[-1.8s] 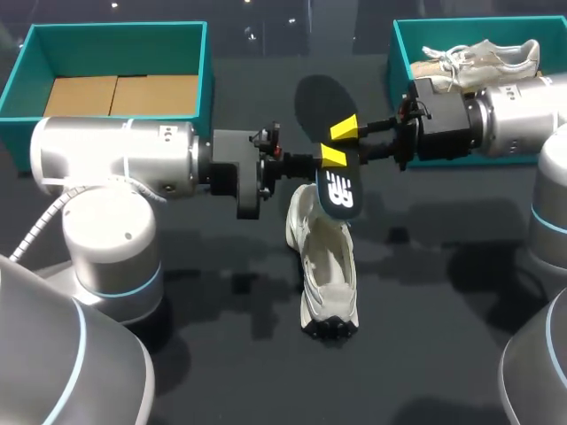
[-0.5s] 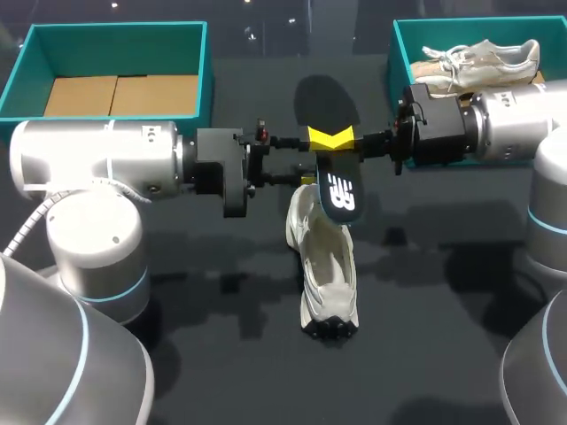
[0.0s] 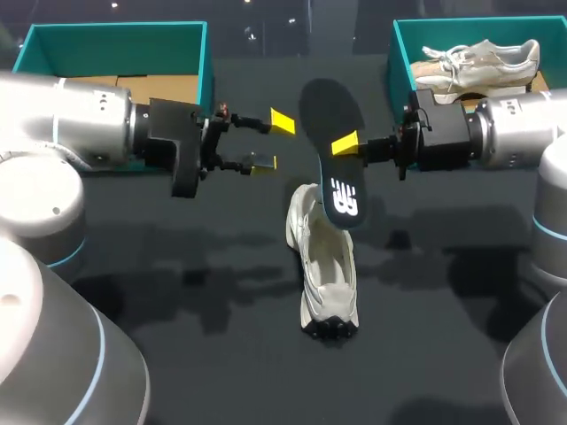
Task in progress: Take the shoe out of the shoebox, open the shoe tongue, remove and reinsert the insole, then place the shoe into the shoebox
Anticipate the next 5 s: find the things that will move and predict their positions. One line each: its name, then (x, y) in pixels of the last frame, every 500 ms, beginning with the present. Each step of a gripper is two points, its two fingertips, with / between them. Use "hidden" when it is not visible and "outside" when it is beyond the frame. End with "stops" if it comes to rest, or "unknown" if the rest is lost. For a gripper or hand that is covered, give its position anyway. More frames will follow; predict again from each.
robot's left gripper: (292, 132)/(276, 164) (283, 88)/(262, 130) (295, 58)/(261, 102) (315, 20)/(269, 64) (350, 32)/(290, 59) (372, 41)/(309, 53) (382, 43)/(318, 47) (366, 29)/(301, 42) (320, 40)/(259, 66) (295, 51)/(244, 87) (290, 66)/(249, 109)

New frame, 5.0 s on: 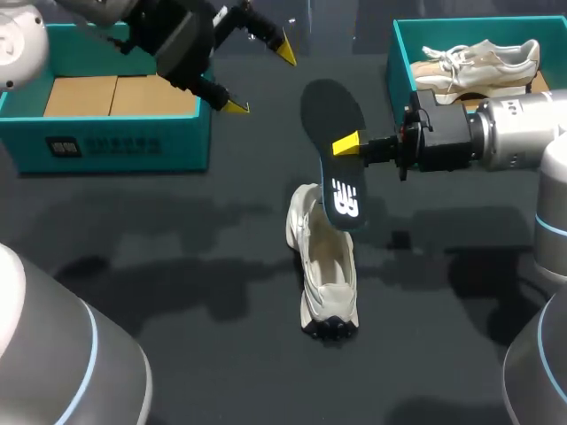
black insole with white logo: (336, 153) (334, 154) (332, 154) (325, 160) (319, 164) (313, 166) (310, 166) (309, 166) (290, 168) (278, 170) (272, 177)
robot's left gripper: (290, 66)/(249, 109) (280, 75)/(254, 121) (284, 94)/(270, 141) (295, 118)/(292, 151) (306, 133)/(305, 155) (315, 139)/(314, 155) (319, 144)/(318, 153) (321, 149)/(321, 151) (301, 148)/(301, 151) (285, 147)/(285, 150) (284, 159)/(283, 162)
robot's right gripper: (332, 152)/(332, 154) (332, 152)/(332, 154) (328, 150)/(329, 153) (320, 159)/(320, 162) (313, 161)/(313, 163) (307, 163)/(307, 165) (304, 165)/(304, 167) (306, 164)/(306, 169) (338, 155)/(337, 180) (353, 151)/(352, 178) (381, 185)/(383, 184)

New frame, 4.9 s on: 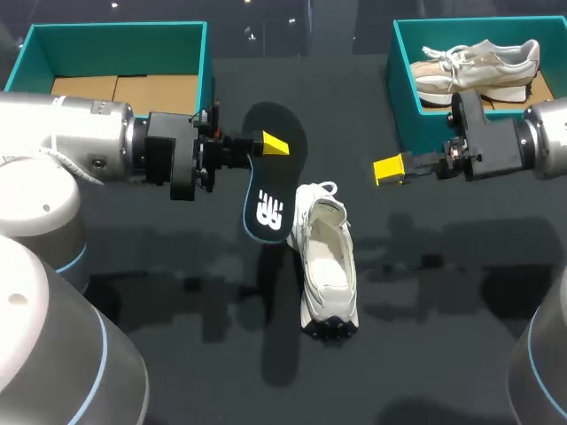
black insole with white logo: (274, 172) (267, 197) (264, 214) (270, 230) (285, 274) (296, 282) (303, 287) (315, 290) (319, 291) (319, 291) (321, 280)
robot's left gripper: (286, 155)/(286, 158) (278, 185)/(277, 189) (280, 209)/(279, 213) (288, 230)/(287, 234) (300, 274)/(299, 278) (311, 280)/(310, 283) (318, 283)/(318, 287) (328, 288)/(327, 292) (331, 290)/(330, 293) (331, 289)/(330, 293) (334, 279)/(333, 282)
robot's right gripper: (374, 176)/(376, 181) (388, 220)/(391, 198) (390, 252)/(395, 214) (387, 270)/(392, 224) (380, 296)/(389, 249) (375, 296)/(382, 252) (366, 302)/(373, 258) (361, 305)/(369, 261) (363, 303)/(367, 259) stops

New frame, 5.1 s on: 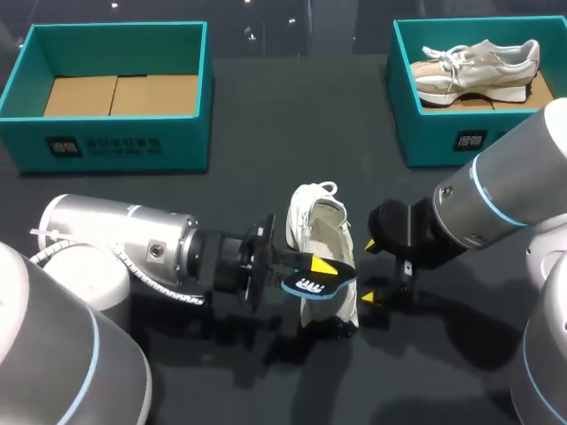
black insole with white logo: (322, 277) (332, 279) (335, 282) (339, 282) (343, 279) (341, 278) (338, 274) (335, 274) (333, 268) (333, 261) (336, 260)
robot's left gripper: (336, 277)/(336, 281) (345, 277)/(345, 281) (347, 281)/(347, 285) (350, 282)/(350, 286) (354, 279)/(354, 282) (351, 277)/(351, 281) (348, 272)/(348, 275) (345, 270)/(345, 273) (341, 267)/(341, 270) (339, 260)/(339, 263) (342, 259)/(342, 262)

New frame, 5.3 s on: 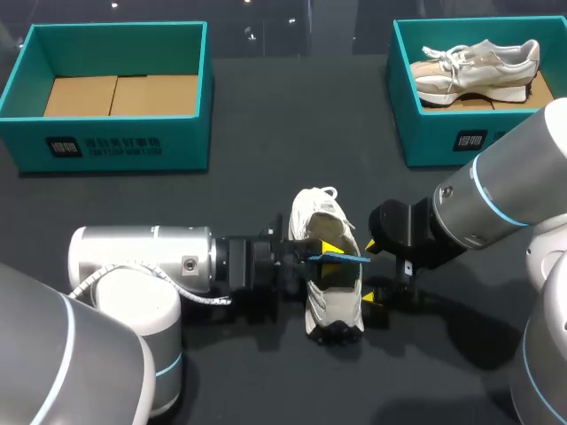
black insole with white logo: (338, 260) (339, 271) (338, 274) (337, 268) (337, 260) (337, 258) (337, 260) (336, 258) stops
robot's left gripper: (342, 257)/(342, 263) (344, 257)/(344, 274) (346, 265)/(346, 282) (346, 275)/(346, 278) (341, 268)/(341, 271) (348, 260)/(347, 279) (349, 266)/(348, 285) (346, 274)/(346, 277) (341, 268)/(341, 270) (348, 265)/(347, 279) (350, 277)/(350, 283)

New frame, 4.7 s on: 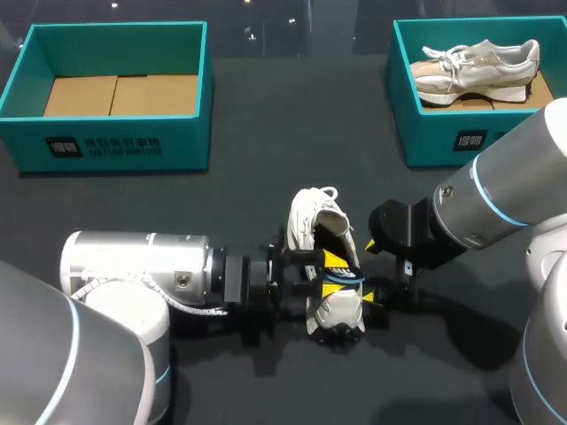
robot's left gripper: (346, 269)/(345, 284) (350, 278)/(350, 281) (343, 268)/(343, 271) (343, 266)/(341, 282) (340, 275)/(335, 291) (324, 271)/(317, 287) (297, 263)/(287, 278) (258, 252)/(258, 253) (248, 244)/(248, 244) (265, 241)/(265, 242) (309, 250)/(309, 250)
robot's right gripper: (367, 302)/(369, 258) (367, 302)/(370, 258) (367, 302)/(370, 258) (367, 302)/(370, 258) (367, 302)/(370, 258) (389, 297)/(393, 252) (425, 285)/(425, 241) (441, 284)/(440, 238) (451, 286)/(448, 240) (497, 283)/(492, 238) (500, 285)/(494, 240)

